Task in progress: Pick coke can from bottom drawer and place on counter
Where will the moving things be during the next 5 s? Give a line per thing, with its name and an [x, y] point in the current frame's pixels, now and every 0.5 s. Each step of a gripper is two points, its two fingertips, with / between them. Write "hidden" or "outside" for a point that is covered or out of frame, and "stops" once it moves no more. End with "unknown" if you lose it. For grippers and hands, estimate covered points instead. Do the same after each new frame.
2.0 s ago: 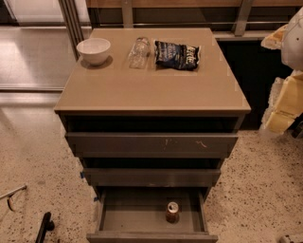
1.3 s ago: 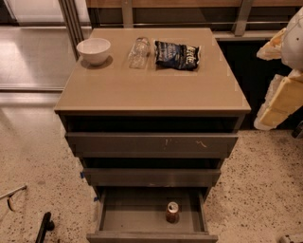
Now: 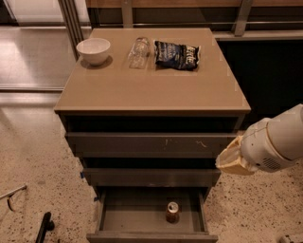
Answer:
robot gripper with yellow fingers: [217, 167]/[216, 162] [208, 182]/[207, 178] [198, 198]/[198, 194] [191, 212]/[191, 209] [191, 216]/[190, 213] [190, 216]/[190, 212] [189, 212]/[189, 208] [184, 211]/[184, 208] [180, 213]/[180, 210] [181, 215]/[181, 211] [181, 219]/[182, 209]

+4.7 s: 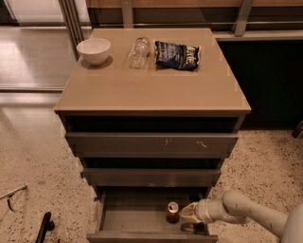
robot gripper with yellow fingers: [181, 215]/[182, 212] [181, 221]/[183, 208] [181, 227]/[183, 205] [180, 230]/[185, 201] [178, 229]/[183, 199] [174, 225]/[178, 198] [169, 225]/[173, 197] [166, 224]/[169, 199] [166, 220]/[168, 204] stops

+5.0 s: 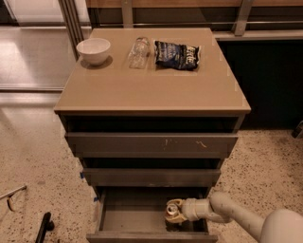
red coke can: [172, 214] [174, 206] [177, 197] [178, 192] [180, 185] [183, 170] [183, 158] [186, 145] [192, 116] [193, 109] [195, 101]
robot gripper with yellow fingers: [166, 218]/[167, 204] [168, 211]/[169, 195] [170, 204]/[171, 185] [172, 199]/[172, 179] [173, 191]/[174, 172] [174, 175]/[176, 156] [174, 163]/[176, 143] [176, 149]/[179, 128] [182, 118]/[186, 96] [183, 110]/[188, 88] [185, 102]/[190, 80]

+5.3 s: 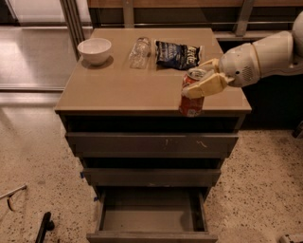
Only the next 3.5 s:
red coke can: [193, 92] [190, 81] [184, 77] [183, 78] stops
robot gripper with yellow fingers: [183, 93]/[189, 71] [181, 81]/[187, 61] [176, 75]/[181, 57] [175, 77]/[181, 59] [175, 78]/[180, 61] [174, 79]/[180, 62] [177, 84]/[183, 59] [180, 90]/[186, 56]

